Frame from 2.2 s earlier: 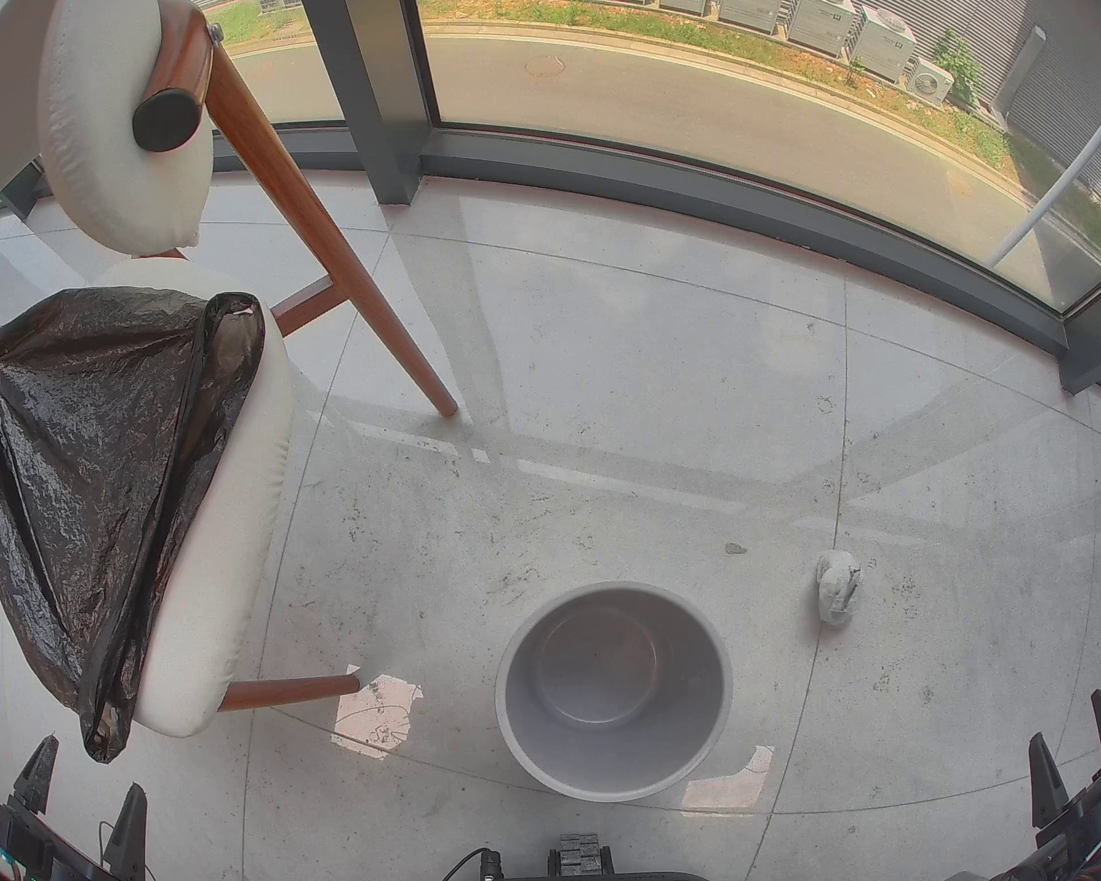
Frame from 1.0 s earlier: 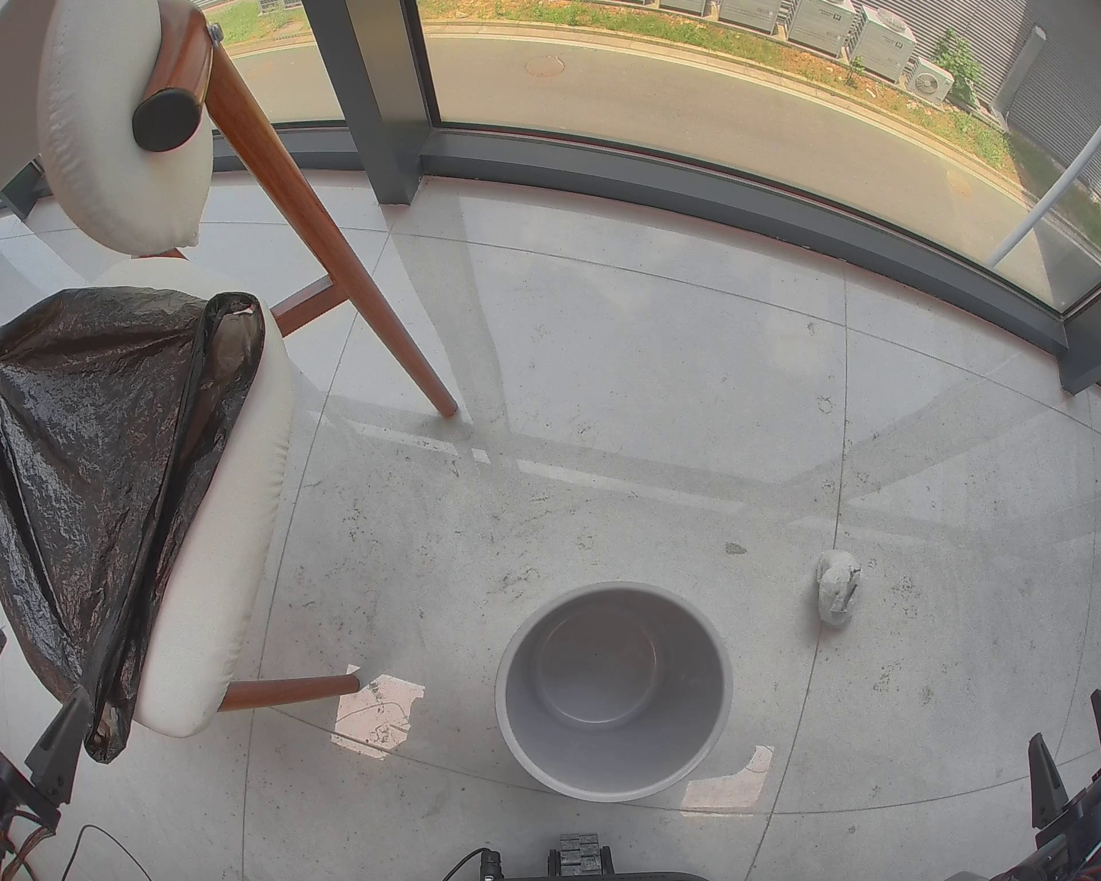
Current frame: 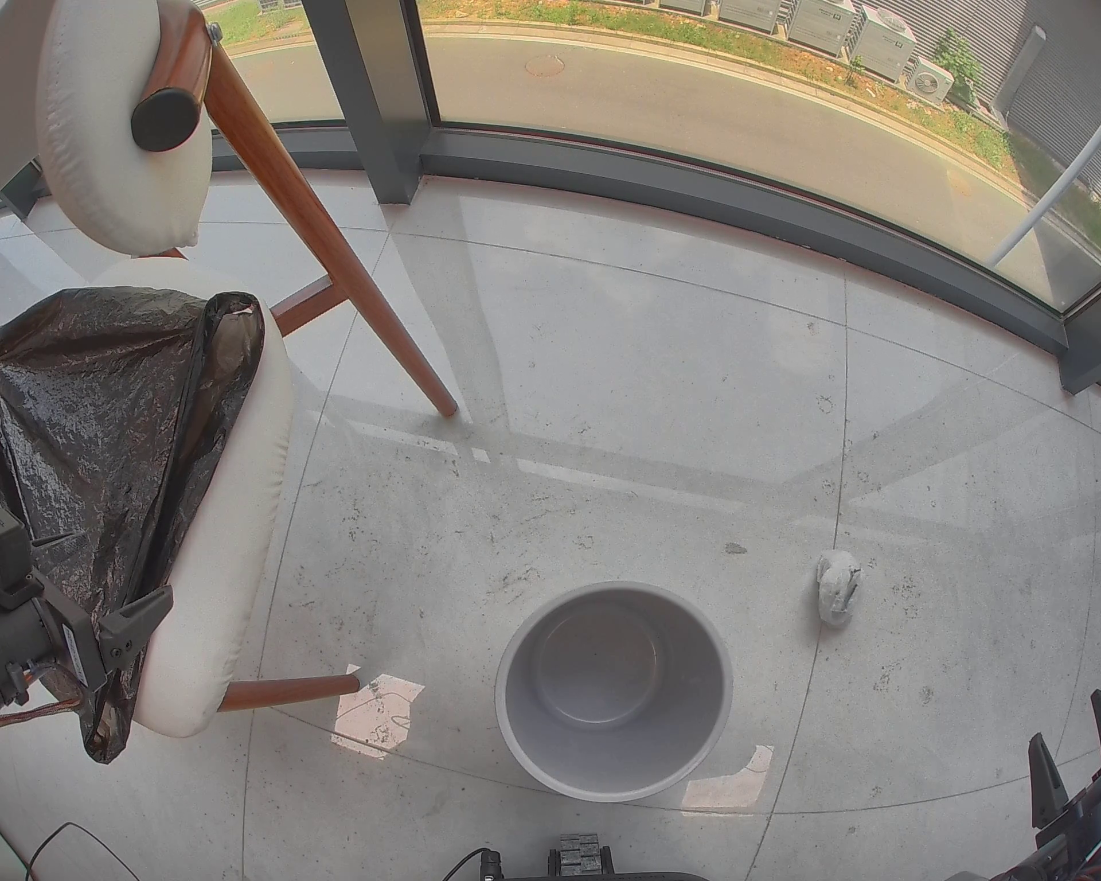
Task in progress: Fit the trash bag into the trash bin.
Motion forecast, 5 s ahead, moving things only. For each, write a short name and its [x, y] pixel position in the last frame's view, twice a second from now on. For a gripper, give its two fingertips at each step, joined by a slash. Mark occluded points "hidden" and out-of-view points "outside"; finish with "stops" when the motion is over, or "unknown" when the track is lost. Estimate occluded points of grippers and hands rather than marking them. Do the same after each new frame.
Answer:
black trash bag: [114, 473] [114, 473] [114, 473] [114, 473] [114, 473] [114, 473] [117, 476] [123, 479] [143, 483] [169, 490] [200, 476]
robot's left gripper: [88, 541]/[169, 592] [81, 493]/[152, 531] [99, 504]/[166, 544] [117, 497]/[184, 543] [114, 484]/[185, 536] [127, 500]/[202, 554] [160, 540]/[166, 544] [185, 519]/[190, 520] [204, 506]/[205, 506] [208, 466]/[204, 462] [200, 494]/[189, 487]

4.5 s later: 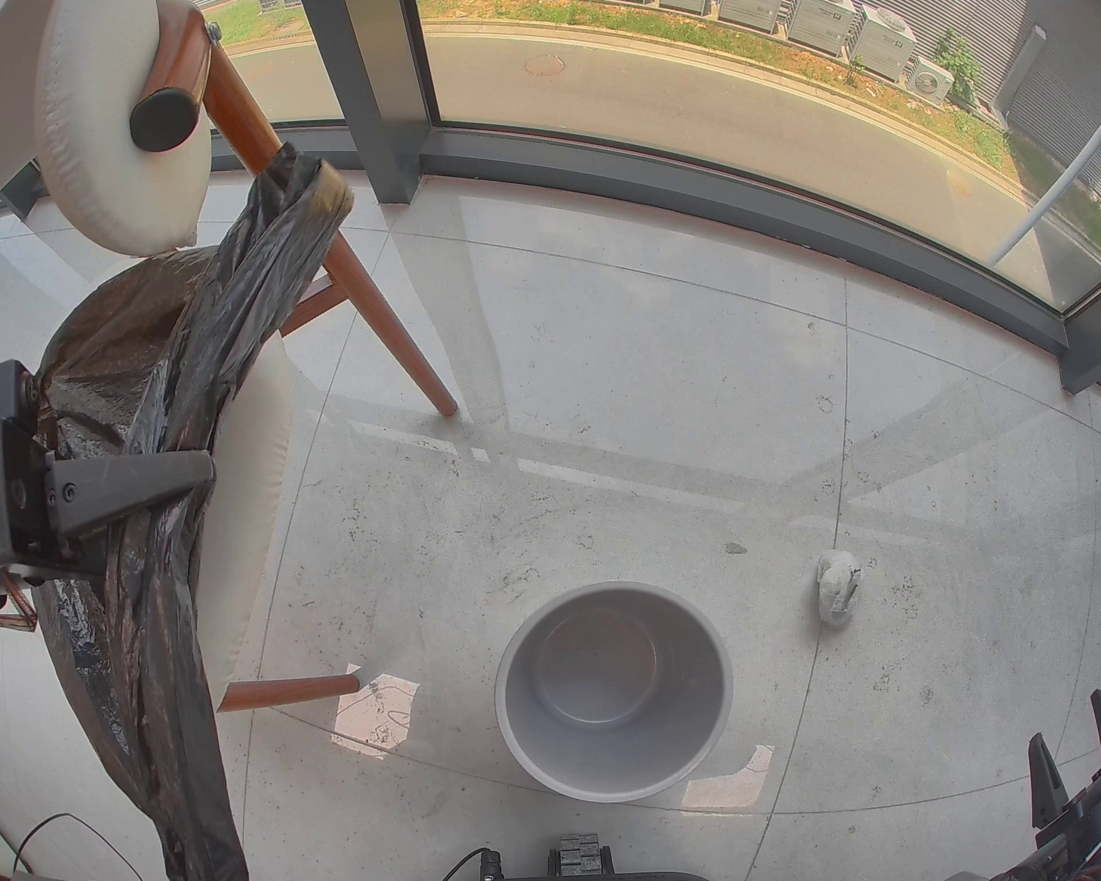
black trash bag: [169, 490] [200, 476] [240, 489] [281, 509] [356, 550] [429, 606] [408, 619] [399, 674] [394, 709] [404, 697] [408, 681]
robot's left gripper: [208, 466]/[204, 462] [200, 494]/[189, 487] [264, 527]/[256, 524] [330, 613]/[323, 614] [362, 673]/[356, 676] [388, 697]/[386, 698] [364, 701]/[362, 702] [306, 837]/[301, 842] outside [320, 800]/[317, 802] [330, 745]/[329, 745]

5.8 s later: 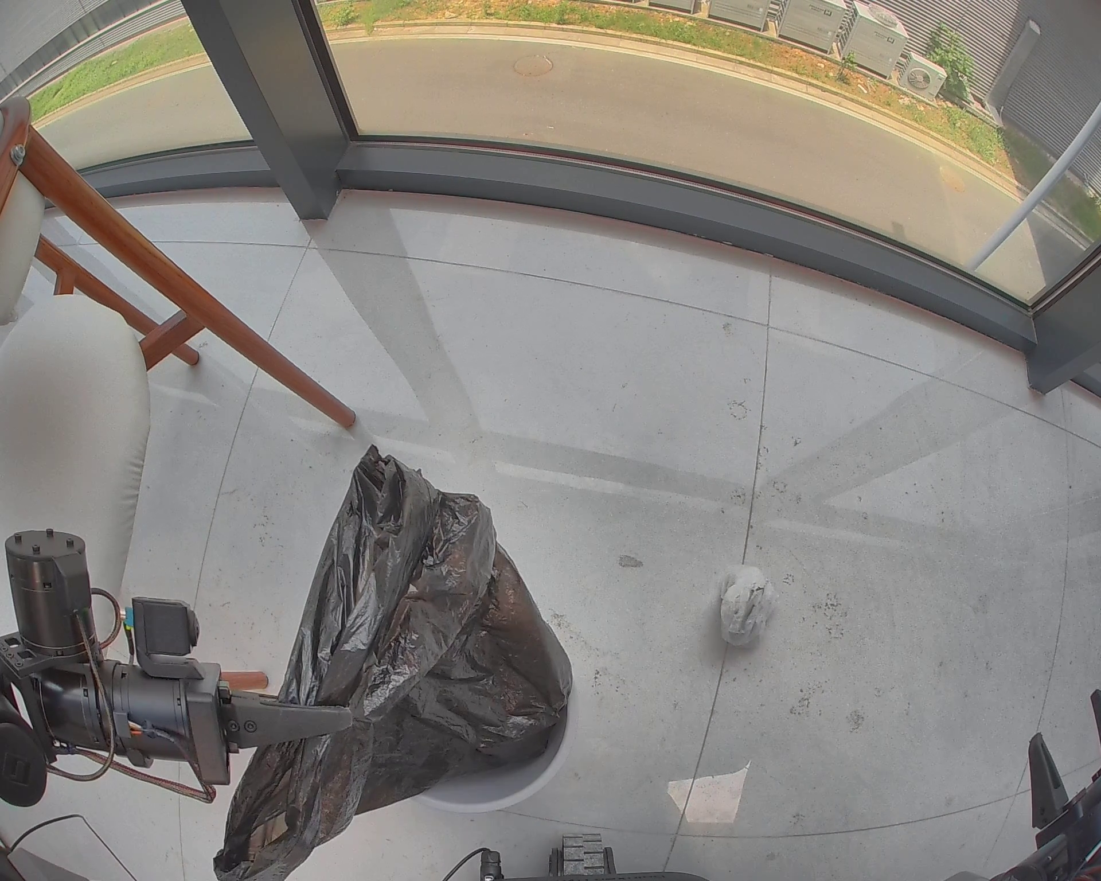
black trash bag: [403, 663] [418, 633] [451, 633] [455, 649] [457, 653] [464, 652] [468, 656] [469, 660] [470, 660] [473, 656] [477, 666]
robot's left gripper: [345, 713]/[347, 715] [371, 658]/[376, 660] [441, 678]/[448, 680] [451, 697]/[457, 700] [454, 700]/[460, 703] [464, 706]/[470, 710] [464, 717]/[470, 720] [467, 725]/[473, 729] [470, 725]/[476, 729] [472, 714]/[478, 718] [478, 727]/[485, 732]
robot's right gripper: [1036, 736]/[1093, 697] [1036, 736]/[1093, 697] [1032, 741]/[1092, 696] outside [1003, 566]/[1028, 572] [771, 574]/[838, 602] [622, 577]/[727, 599] [542, 572]/[658, 594] [488, 607]/[606, 620] [525, 576]/[635, 596] [520, 564]/[630, 584]

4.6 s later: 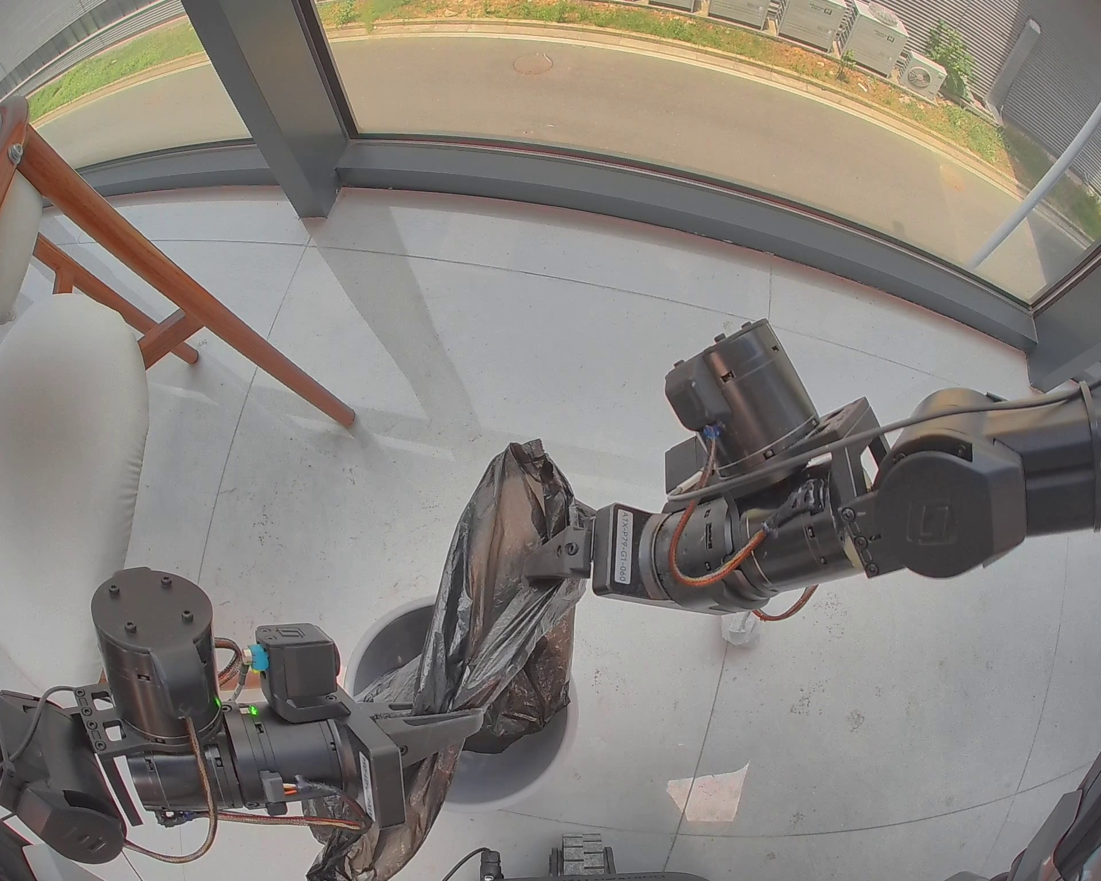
black trash bag: [473, 656] [477, 668] [482, 681] [490, 657] [496, 646] [497, 648] [497, 650] [503, 650] [506, 656] [500, 683] [485, 700]
robot's left gripper: [472, 714]/[478, 719] [480, 729]/[486, 734] [485, 732]/[491, 736] [490, 666]/[512, 677] [459, 693]/[542, 718] [414, 681]/[500, 698] [407, 669]/[491, 683] [439, 669]/[491, 677] [455, 669]/[459, 670] [402, 681]/[406, 680] [372, 683]/[376, 683]
robot's right gripper: [531, 575]/[641, 595] [525, 568]/[624, 585] [571, 596]/[576, 597] [572, 596]/[577, 597] [582, 593]/[588, 594] [590, 598]/[595, 599] [592, 596]/[597, 596] [598, 598]/[604, 599] [611, 602]/[616, 602] [653, 638]/[658, 638] [650, 699]/[655, 699]

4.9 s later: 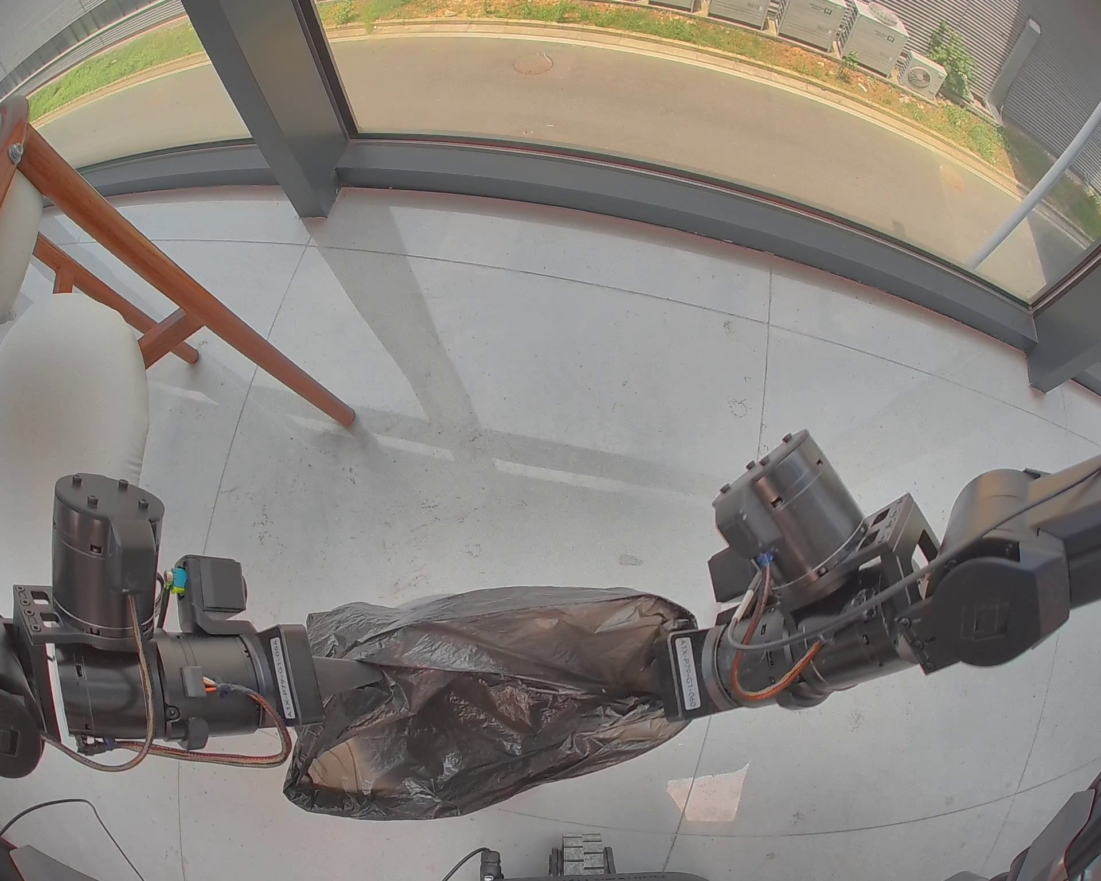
black trash bag: [489, 697] [471, 713] [472, 730] [477, 748] [470, 739] [467, 729] [472, 727] [475, 726] stops
robot's left gripper: [375, 675]/[379, 674] [378, 723]/[382, 723] [383, 743]/[387, 743] [385, 775]/[389, 775] [395, 747]/[399, 747] [378, 710]/[382, 709] [375, 670]/[379, 669] [369, 648]/[395, 643] [364, 658]/[443, 659] [384, 677]/[460, 693] [385, 697]/[461, 728]
robot's right gripper: [656, 687]/[661, 686] [616, 723]/[621, 722] [622, 736]/[627, 735] [649, 801]/[653, 800] [616, 789]/[621, 788] [615, 750]/[620, 749] [619, 718]/[623, 717] stops

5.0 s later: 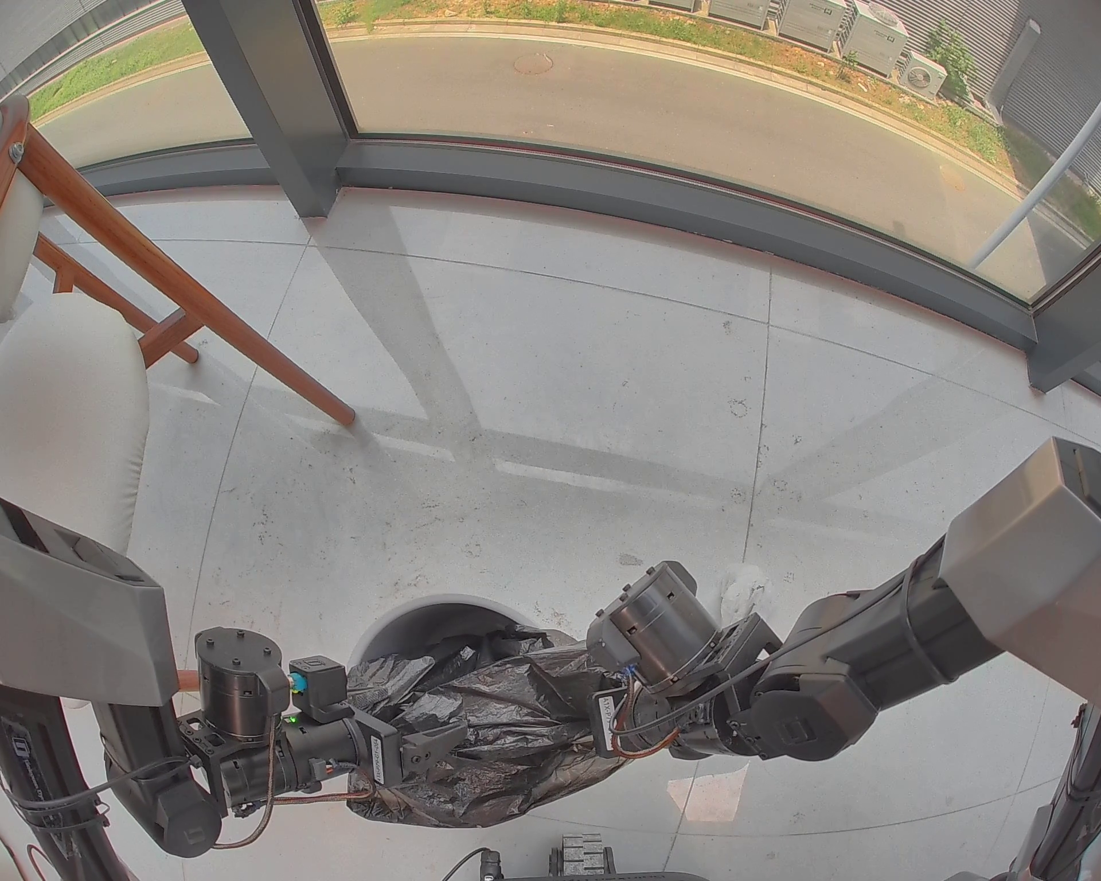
black trash bag: [482, 728] [483, 728] [477, 718] [473, 709] [475, 709] [479, 712] [483, 714] [482, 702] [473, 683] [469, 681] [461, 692]
robot's left gripper: [385, 697]/[461, 728] [426, 715]/[430, 717] [388, 630]/[392, 631] [383, 614]/[387, 615] [390, 624]/[396, 626] [362, 637]/[434, 653] [400, 670]/[452, 683] [411, 642]/[414, 642] [368, 583]/[371, 584] [366, 601]/[369, 601] [339, 612]/[342, 612]
robot's right gripper: [620, 712]/[625, 711] [622, 707]/[627, 706] [626, 703]/[630, 702] [600, 663]/[604, 662] [595, 660]/[600, 659] [603, 667]/[608, 666] [603, 668]/[607, 668] [603, 666]/[608, 665] [606, 651]/[610, 650] [576, 650]/[676, 637] [597, 644]/[697, 631]

